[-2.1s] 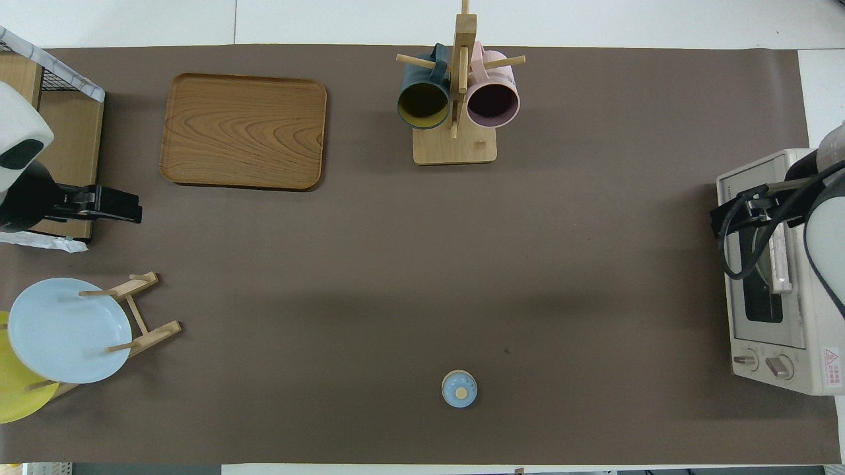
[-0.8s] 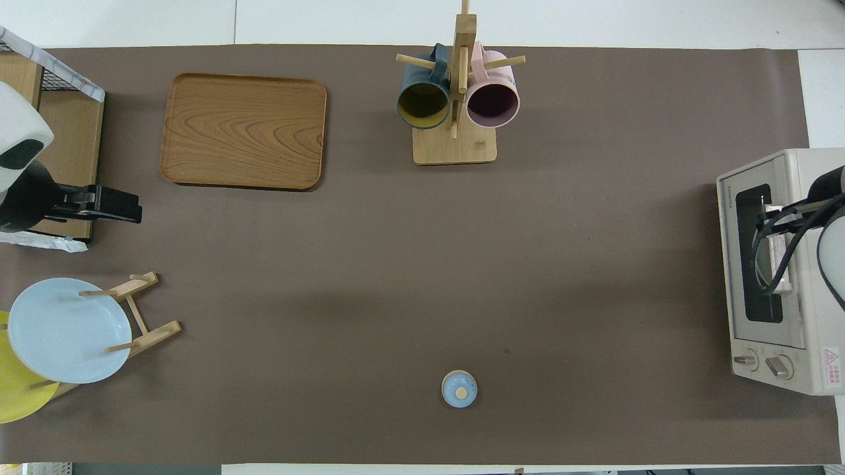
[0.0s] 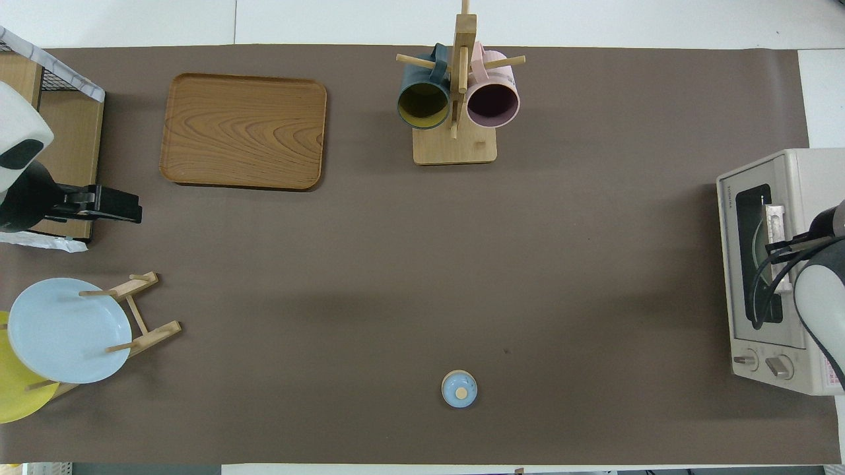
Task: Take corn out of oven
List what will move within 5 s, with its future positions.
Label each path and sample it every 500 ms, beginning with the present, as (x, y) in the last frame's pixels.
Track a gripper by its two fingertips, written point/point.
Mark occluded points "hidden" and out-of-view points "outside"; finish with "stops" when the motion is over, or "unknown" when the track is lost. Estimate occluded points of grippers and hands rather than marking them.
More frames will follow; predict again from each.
toaster oven door: (763, 251) (761, 251) (743, 251) (721, 253) (704, 254) (691, 257) stops
light green plate: hidden hidden (787, 248) hidden hidden hidden hidden hidden (755, 249) hidden (750, 249)
robot's right gripper: (785, 253)/(784, 253) (781, 254)/(780, 254) (746, 255)/(746, 255) (709, 255)/(709, 255) (665, 250)/(665, 250) (647, 250)/(646, 250) (643, 253)/(643, 253) (637, 260)/(637, 260) (636, 261)/(636, 261) (664, 246)/(655, 248) (720, 256)/(690, 258)

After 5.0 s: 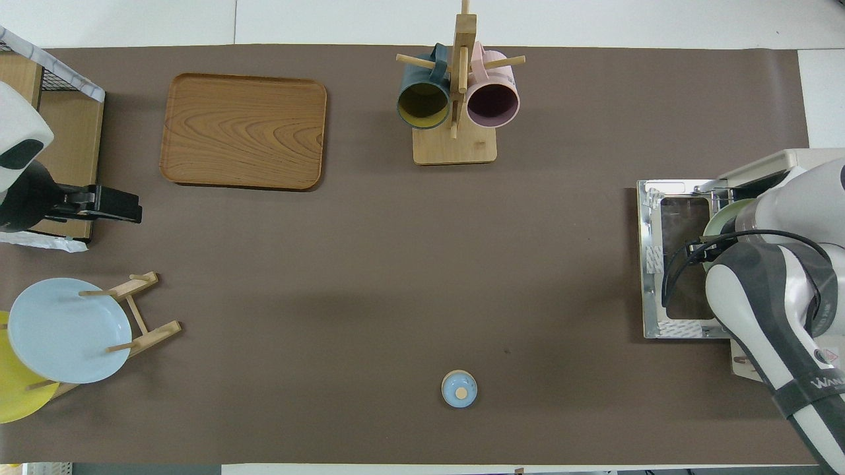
light green plate: (750, 249) (750, 252) (743, 252) (695, 256) (620, 268) (525, 279) (481, 273) (450, 284) (447, 285) hidden hidden
yellow corn cob: hidden (758, 250) hidden hidden (618, 270) (532, 285) (486, 280) (456, 287) (453, 290) hidden hidden
robot's left gripper: (133, 212)/(62, 212) (133, 212)/(62, 212) (133, 212)/(62, 212) (133, 212)/(62, 212) (133, 212)/(62, 212) (133, 212)/(62, 212) (133, 212)/(62, 212) (134, 214)/(64, 214) (134, 216)/(64, 216) (144, 218)/(74, 217) (238, 229)/(174, 218)
robot's right gripper: (721, 257)/(692, 259) (714, 268)/(690, 270) (709, 270)/(706, 270) (648, 267)/(647, 267) (565, 281)/(564, 281) (460, 282)/(459, 282) (437, 269)/(436, 269) (404, 281)/(403, 281) (408, 277)/(391, 274) (452, 261)/(435, 260) (540, 281)/(536, 281)

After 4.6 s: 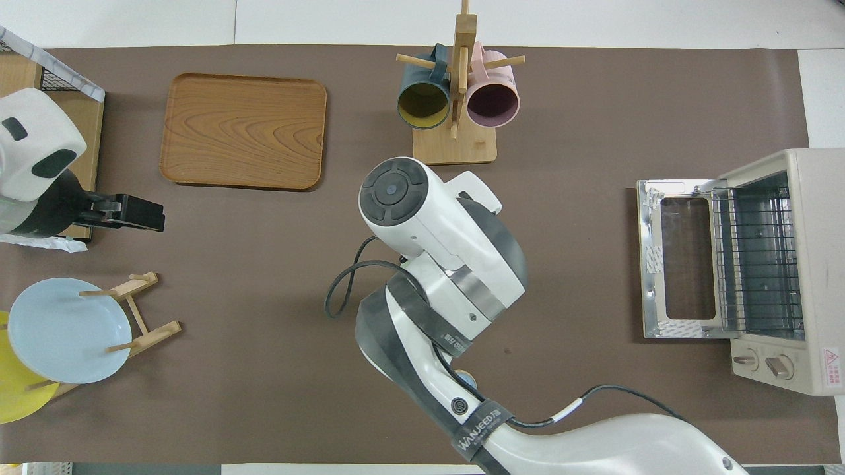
toaster oven door: (685, 259) (685, 259) (685, 259) (685, 259) (685, 259) (693, 257) (714, 253) (746, 251) (763, 251) stops
yellow corn cob: hidden (453, 290) (453, 290) (453, 290) (453, 290) hidden hidden hidden (412, 264) (319, 210) (238, 149)
robot's left gripper: (156, 220)/(87, 217) (271, 236)/(209, 220) (368, 266)/(316, 241) (430, 279)/(387, 252) (458, 285)/(421, 254) (467, 290)/(433, 258) (470, 301)/(440, 269) (467, 296)/(447, 277) (435, 274)/(411, 257) (318, 204)/(291, 198) (256, 146)/(229, 145)
robot's right gripper: (472, 263)/(456, 262) (559, 287)/(558, 287) (609, 300)/(608, 300) (626, 304)/(625, 304) (637, 305)/(636, 305) (647, 304)/(646, 304) (701, 299)/(701, 299) (770, 300)/(770, 300) (794, 300)/(793, 300) (793, 300)/(793, 300) (789, 279)/(789, 280)

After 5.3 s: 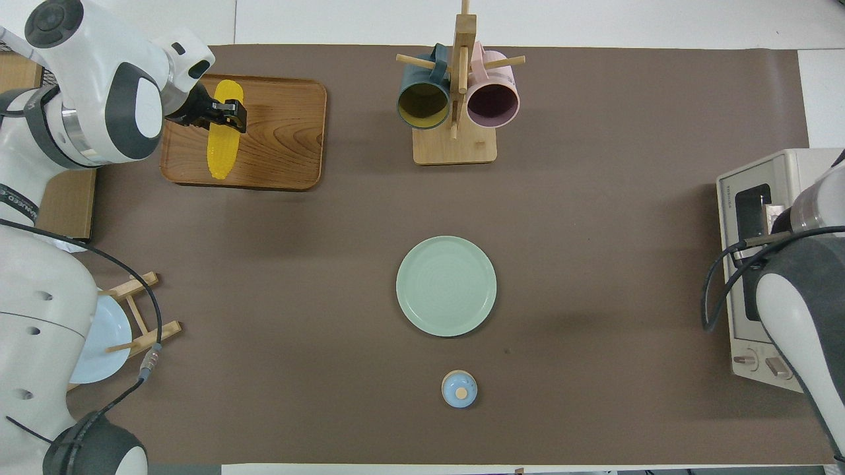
robot's left gripper: (240, 125)/(214, 124) (239, 114)/(213, 117) (240, 115)/(210, 119) (242, 110)/(199, 115) (176, 102)/(124, 108) (115, 129)/(53, 138) (50, 177)/outside (71, 243)/outside (88, 227)/(13, 240) (90, 224)/(14, 236) (95, 223)/(19, 233)
robot's right gripper: (754, 261)/(754, 261) (711, 232)/(677, 238) (735, 221)/(667, 230) (746, 234)/(677, 240) (766, 244)/(697, 246) (765, 235)/(695, 238) (791, 233)/(719, 233) (802, 234)/(729, 233) stops

